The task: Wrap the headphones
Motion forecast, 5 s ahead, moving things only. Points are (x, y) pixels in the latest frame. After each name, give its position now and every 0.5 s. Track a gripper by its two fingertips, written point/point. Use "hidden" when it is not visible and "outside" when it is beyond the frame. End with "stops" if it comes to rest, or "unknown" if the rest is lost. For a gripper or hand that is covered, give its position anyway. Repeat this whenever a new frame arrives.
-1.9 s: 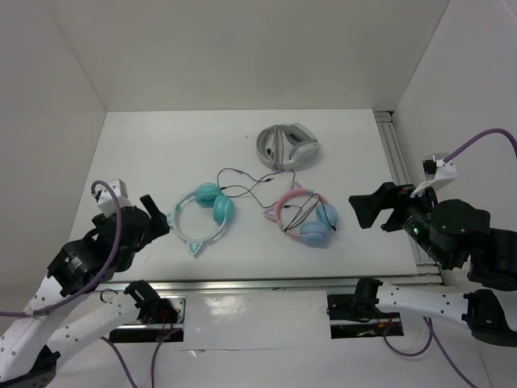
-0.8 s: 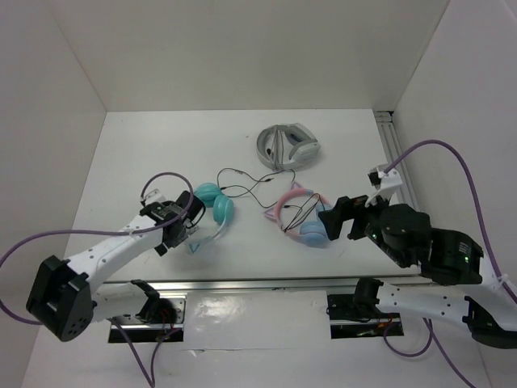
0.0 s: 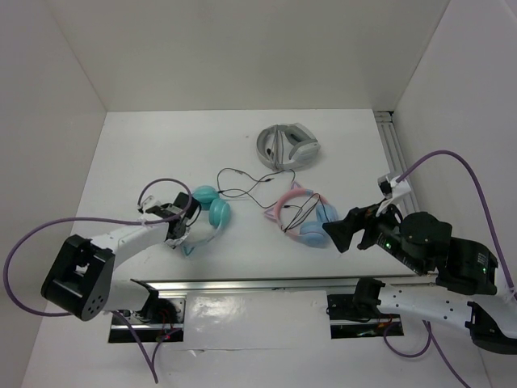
teal cat-ear headphones with black cable: (198, 219) (207, 219) (178, 184) (164, 183) (160, 183) (159, 182) (173, 192) (204, 211) (227, 245) (236, 260) (239, 261)
robot's left gripper: (174, 241)/(179, 236) (178, 237)/(180, 235) (144, 201)/(147, 199) (121, 196)/(125, 194) (122, 196)/(125, 194) (120, 193)/(124, 192) (122, 195)/(126, 194) (168, 201)/(171, 201) (199, 222)/(202, 224) (214, 233)/(216, 235) (217, 233)/(219, 236)
robot's right gripper: (323, 223)/(350, 211) (303, 230)/(327, 214) (266, 218)/(288, 201) (230, 214)/(251, 198) (225, 214)/(238, 200) (229, 219)/(230, 217) (241, 219)/(241, 219) (290, 198)/(290, 198) (296, 187)/(296, 187) (271, 186)/(271, 186) (262, 186)/(262, 186)

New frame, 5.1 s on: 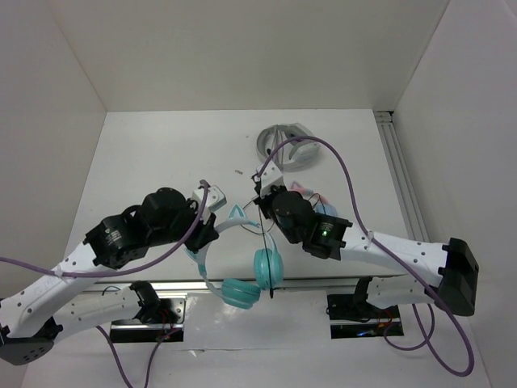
teal cat-ear headphones with black cable: (239, 260) (230, 262) (226, 255) (210, 221) (191, 185) (181, 167) (183, 170) (200, 204) (212, 249) (218, 255) (202, 257)
robot's left gripper: (217, 233)/(219, 236) (208, 229)/(210, 232) (206, 220)/(208, 223) (176, 199)/(179, 200) (150, 183)/(154, 182) (138, 173)/(142, 171) (137, 175)/(141, 173) (159, 199)/(162, 199) (186, 225)/(189, 227) (191, 226)/(194, 228) (171, 221)/(174, 224)
robot's right gripper: (261, 187)/(261, 187) (251, 208)/(251, 208) (225, 222)/(227, 218) (219, 233)/(221, 229) (208, 263)/(209, 259) (202, 291)/(202, 287) (200, 307)/(200, 307) (209, 277)/(209, 277) (246, 227)/(246, 227) (266, 177)/(267, 176) (246, 190)/(249, 186)

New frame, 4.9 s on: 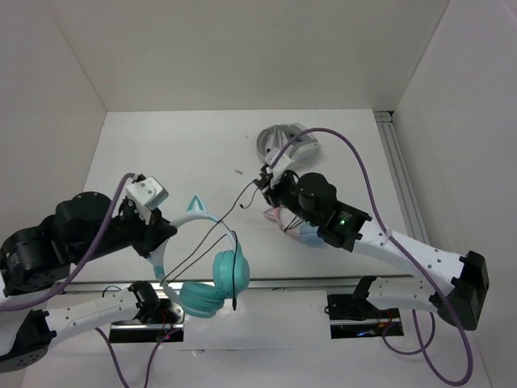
teal cat-ear headphones with black cable: (202, 260) (200, 242) (195, 228) (191, 217) (188, 213) (181, 205) (173, 183) (180, 186) (201, 215) (214, 243) (218, 251)
robot's left gripper: (175, 226)/(178, 229) (168, 210)/(171, 213) (152, 199)/(155, 200) (152, 195)/(155, 197) (148, 193)/(152, 194) (140, 190)/(143, 191) (130, 188)/(133, 187) (141, 195)/(145, 193) (158, 206)/(162, 206) (184, 224)/(187, 226) (199, 233)/(202, 235)
robot's right gripper: (253, 181)/(259, 175) (223, 208)/(225, 205) (216, 219)/(217, 217) (213, 225)/(215, 221) (216, 231)/(217, 228) (218, 236)/(218, 235) (207, 265)/(208, 263) (201, 298)/(202, 297) (205, 284)/(205, 282) (230, 252)/(231, 251) (250, 226)/(251, 225)

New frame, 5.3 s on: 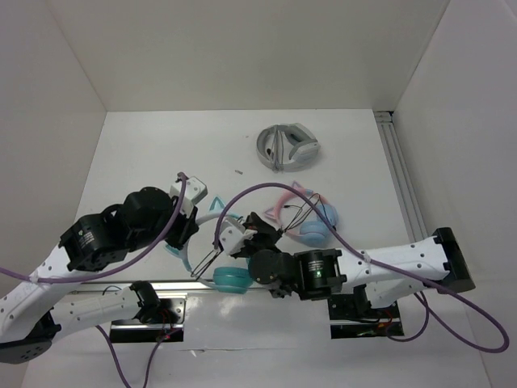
teal cat-ear headphones with black cable: (218, 249) (225, 248) (221, 248) (215, 249) (220, 227) (232, 207) (236, 188) (231, 176) (230, 190) stops
robot's left gripper: (195, 226)/(198, 228) (197, 225)/(200, 228) (194, 225)/(197, 227) (186, 227)/(189, 229) (188, 211)/(191, 213) (193, 198)/(196, 198) (213, 186)/(216, 186) (194, 178)/(197, 177) (200, 193)/(203, 192) (186, 198)/(210, 190) (174, 191)/(202, 186)
robot's right gripper: (251, 213)/(252, 212) (248, 213)/(249, 210) (253, 211)/(259, 200) (259, 206)/(271, 188) (286, 169)/(321, 157) (296, 169)/(332, 163) (314, 165)/(351, 163) (312, 170)/(348, 167) (307, 176)/(343, 172) (301, 181)/(335, 175) (297, 194)/(330, 187)

